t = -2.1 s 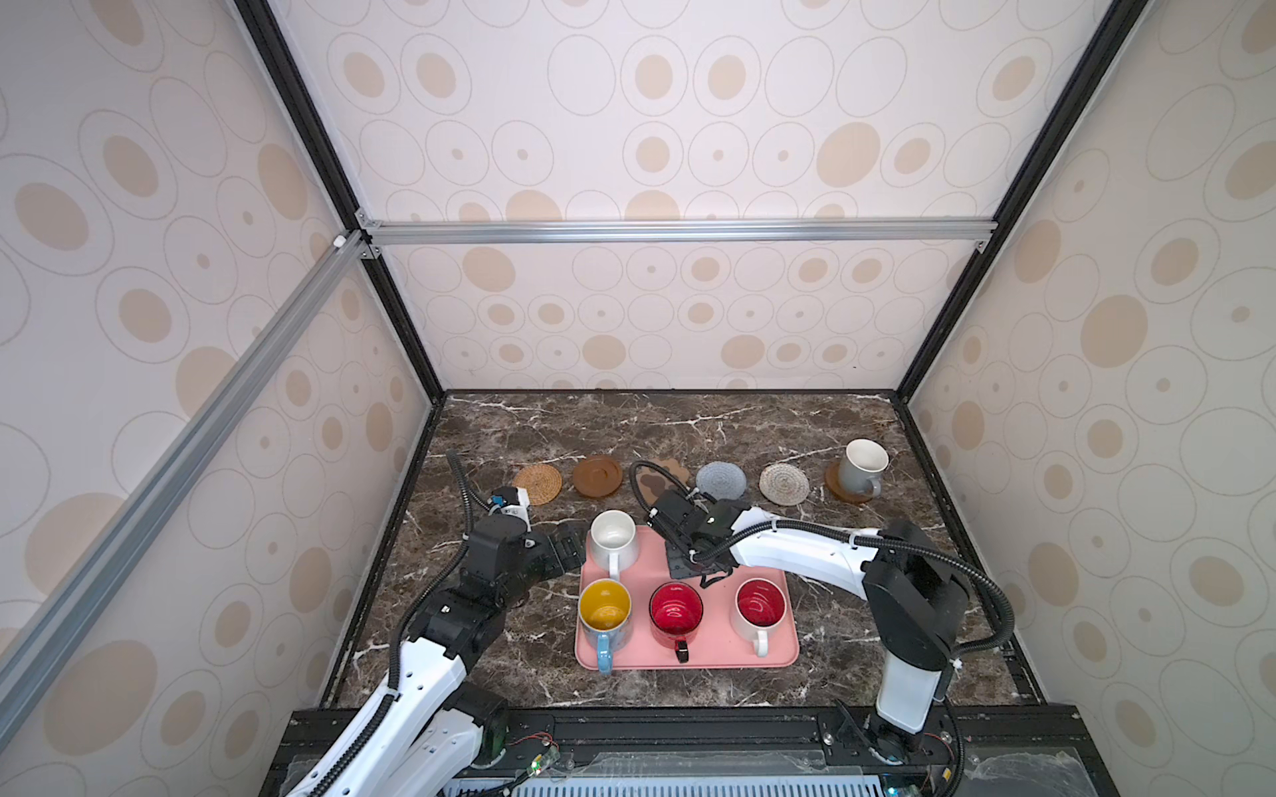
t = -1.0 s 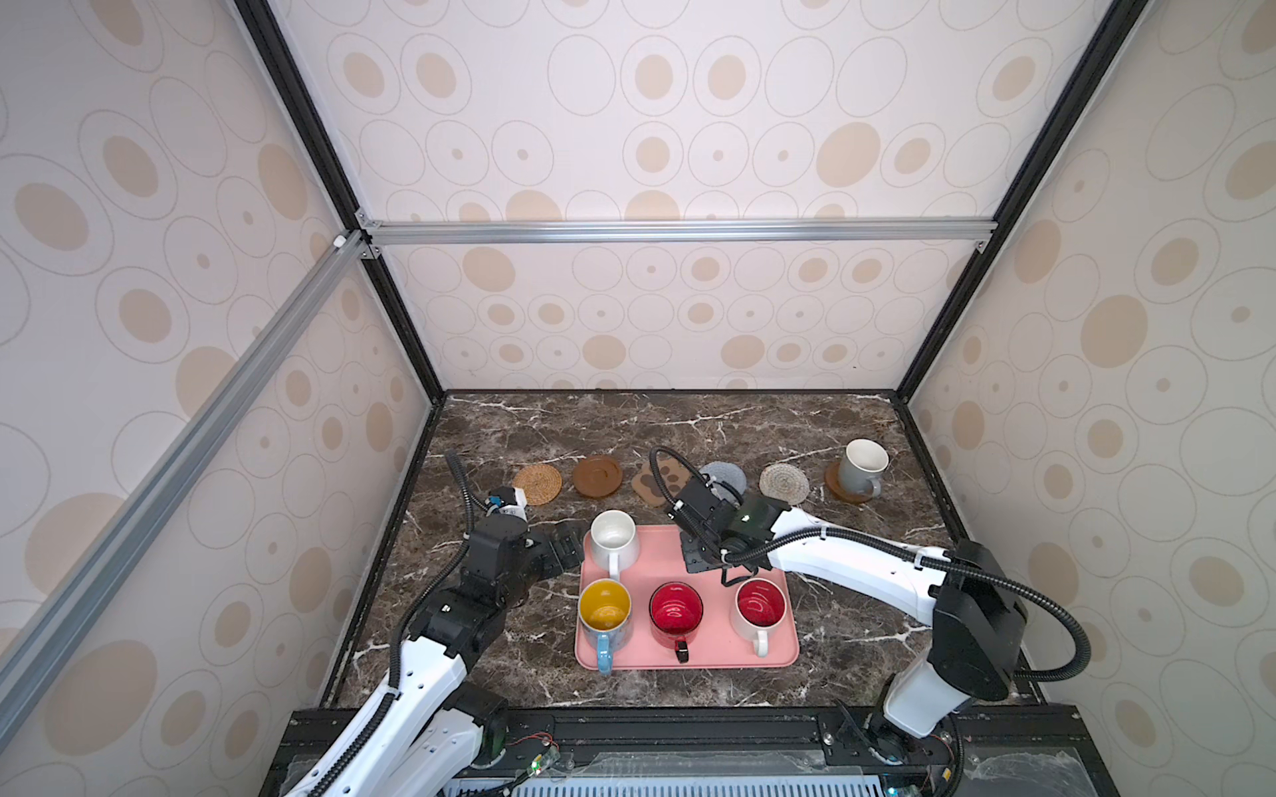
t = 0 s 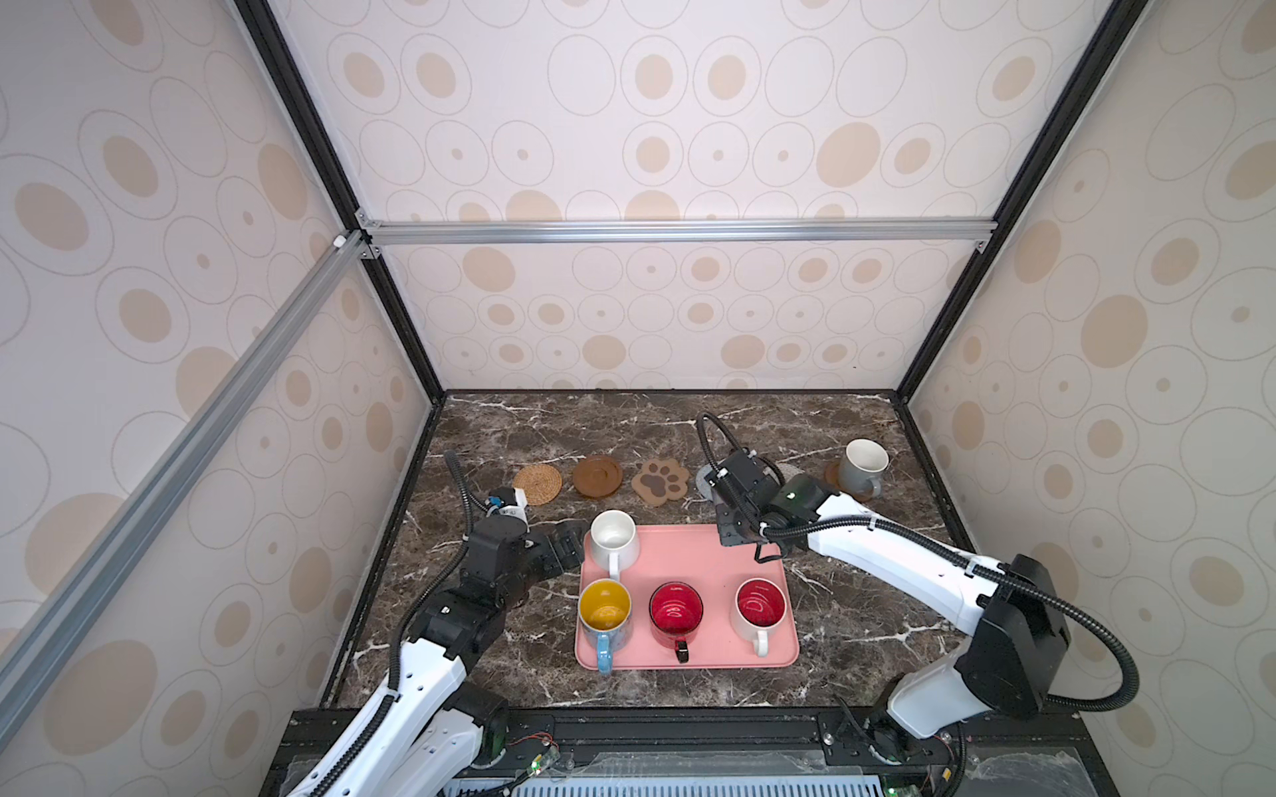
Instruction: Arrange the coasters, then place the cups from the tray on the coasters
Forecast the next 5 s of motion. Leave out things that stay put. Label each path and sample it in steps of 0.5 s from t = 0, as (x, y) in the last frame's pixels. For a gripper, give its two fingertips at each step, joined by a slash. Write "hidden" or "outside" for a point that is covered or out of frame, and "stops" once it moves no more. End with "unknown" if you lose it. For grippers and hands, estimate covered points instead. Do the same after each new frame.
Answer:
blue mug with white interior: (718, 488) (770, 473) (789, 469) stops
right gripper: (722, 542)/(734, 542) (763, 521)/(775, 521) (784, 509)/(795, 509) (790, 503)/(802, 505) (788, 499)/(800, 501) (788, 498)/(800, 500) (786, 500)/(797, 502) (786, 500)/(797, 502) (788, 502)/(805, 504) stops

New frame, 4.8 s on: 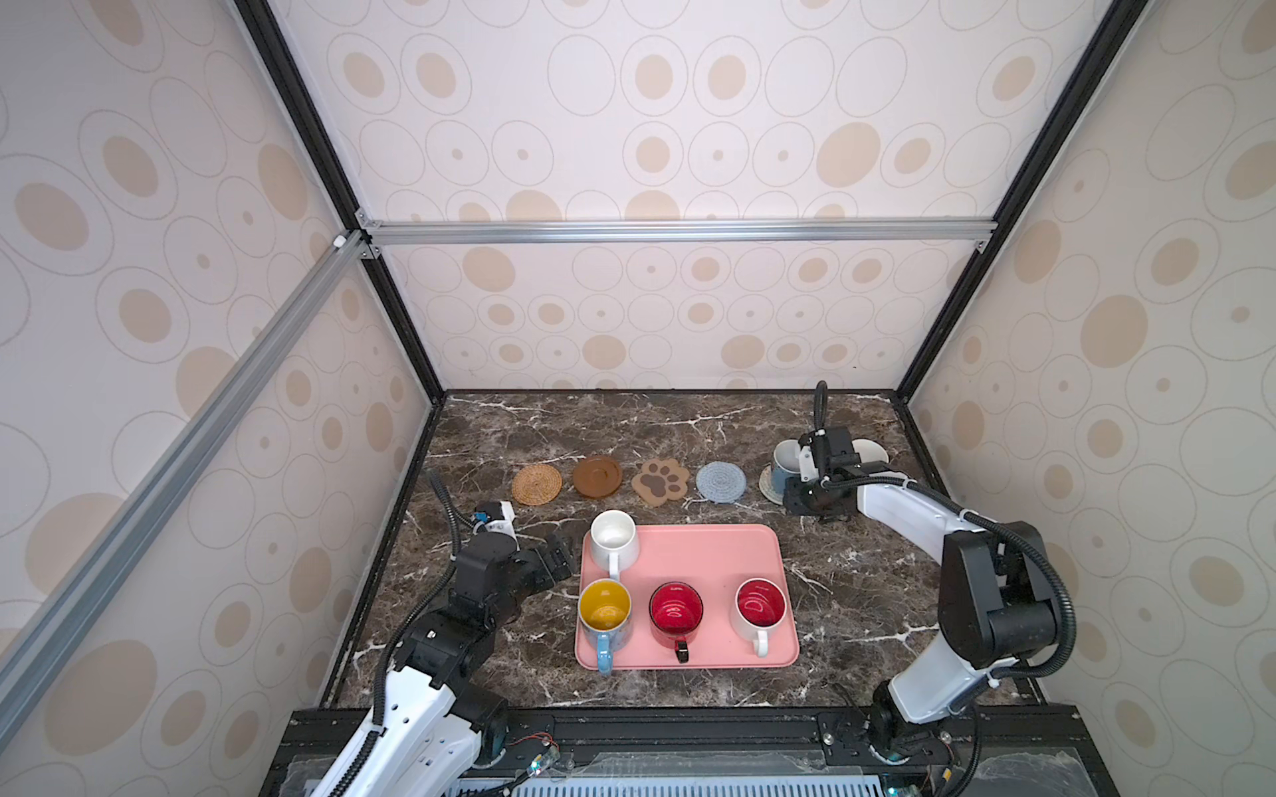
left gripper: (570, 572)/(558, 538) (572, 572)/(560, 538) (576, 570)/(564, 536) (585, 559)/(575, 527) (613, 562)/(607, 534) (627, 570)/(624, 544) (631, 576)/(617, 565) (630, 578)/(606, 576) stops
right gripper: (786, 506)/(807, 508) (801, 501)/(813, 482) (821, 510)/(827, 485) (832, 526)/(838, 497) (831, 541)/(837, 509) (830, 546)/(836, 513) (832, 554)/(838, 519) stops

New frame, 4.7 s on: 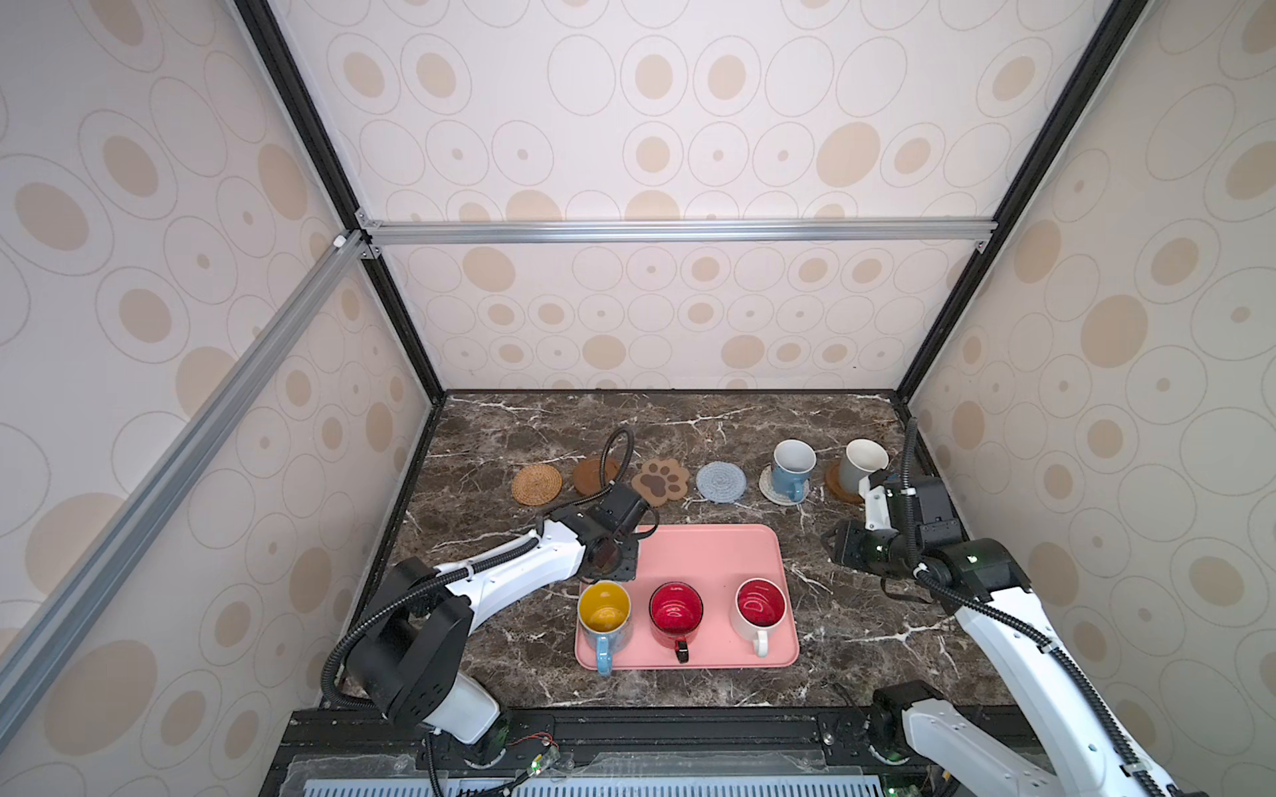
left gripper: (628, 574)/(602, 572) (628, 574)/(602, 572) (626, 575)/(605, 573) (623, 576)/(609, 574) (622, 575)/(610, 573) (622, 574)/(610, 572) (629, 563)/(617, 561) (640, 549)/(628, 547) (658, 532)/(646, 530) (678, 516)/(666, 514) (710, 502)/(698, 500)

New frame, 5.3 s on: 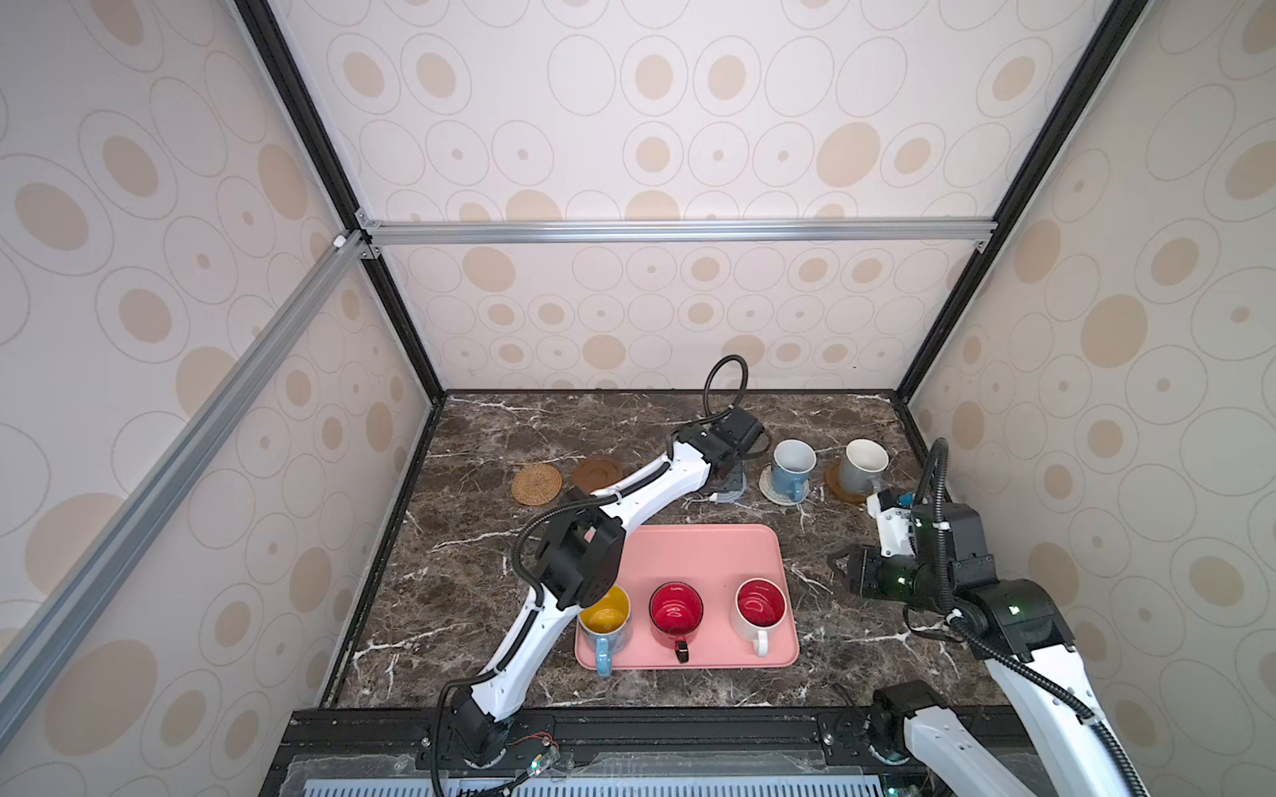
left gripper: (732, 492)/(720, 490) (735, 497)/(723, 495) (736, 498)/(724, 496) (736, 498)/(723, 496) (742, 500)/(720, 498) (749, 504)/(720, 502) (752, 506)/(720, 504) (752, 507)/(720, 505) (756, 518)/(726, 516) (694, 552)/(694, 522) (639, 557)/(635, 517)

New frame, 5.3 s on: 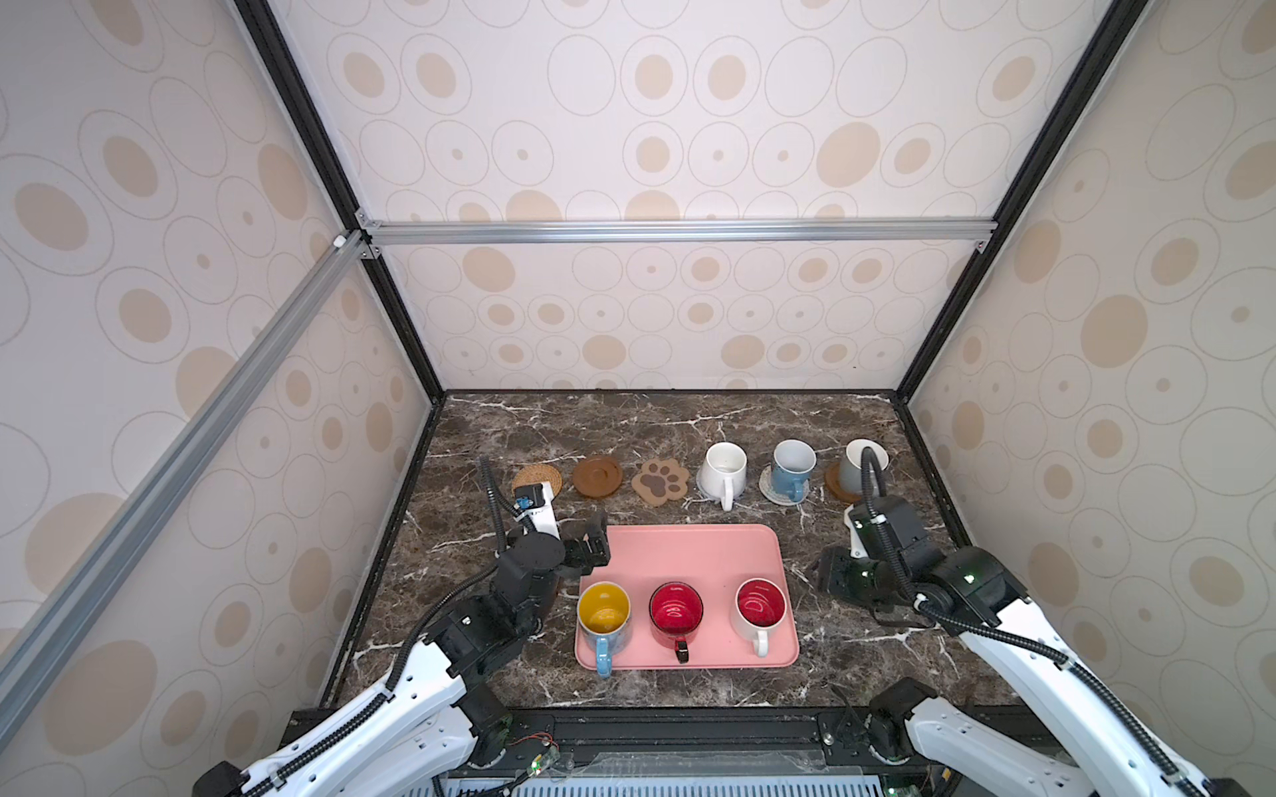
right gripper: (823, 590)/(831, 552) (781, 625)/(789, 586) (763, 646)/(776, 622) (754, 656)/(778, 654) (748, 654)/(772, 654) (747, 652)/(767, 652) (748, 651)/(764, 651) (750, 650)/(762, 650) (748, 644)/(760, 644) (738, 626)/(750, 626) (717, 597)/(729, 597)

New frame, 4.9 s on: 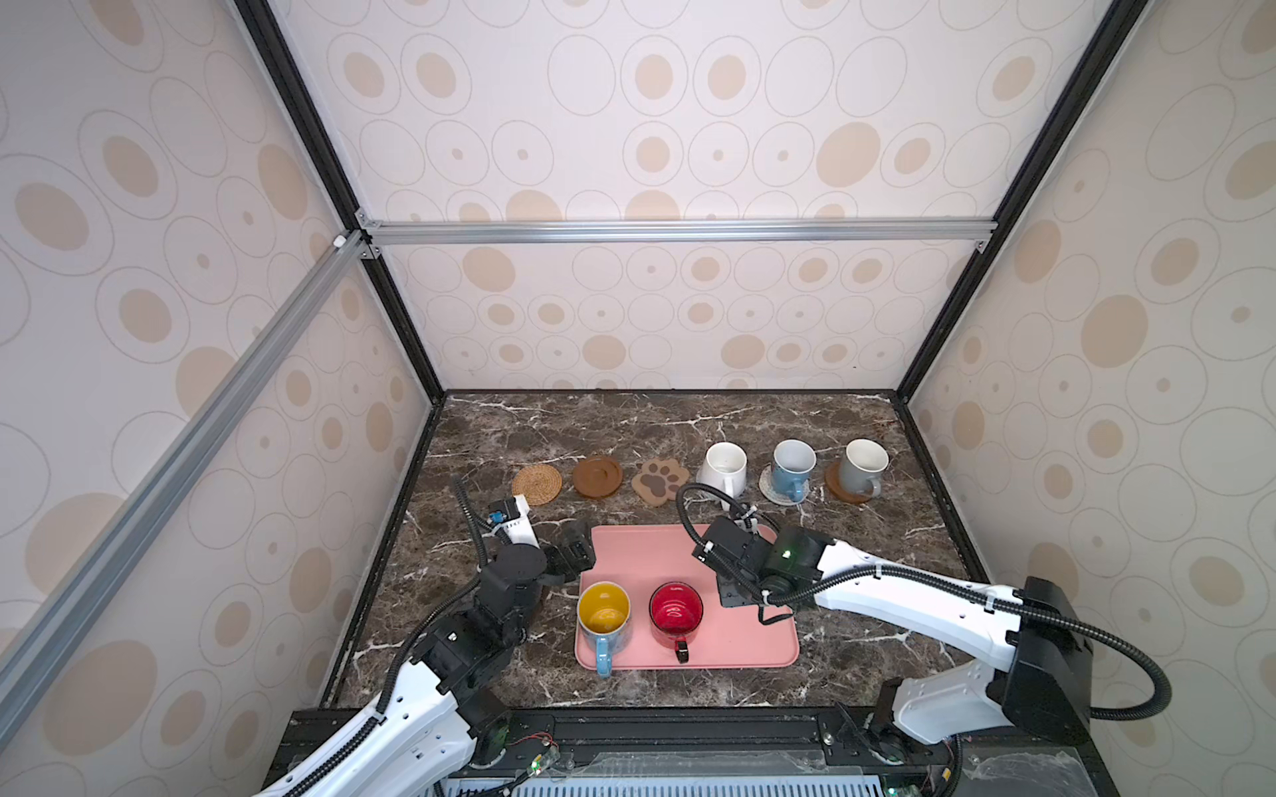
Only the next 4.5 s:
right gripper: (724, 604)/(736, 604) (700, 579)/(712, 579) (676, 556)/(688, 556) (655, 536)/(667, 536) (645, 523)/(657, 523) (643, 513)/(655, 513) (643, 507)/(655, 507) stops

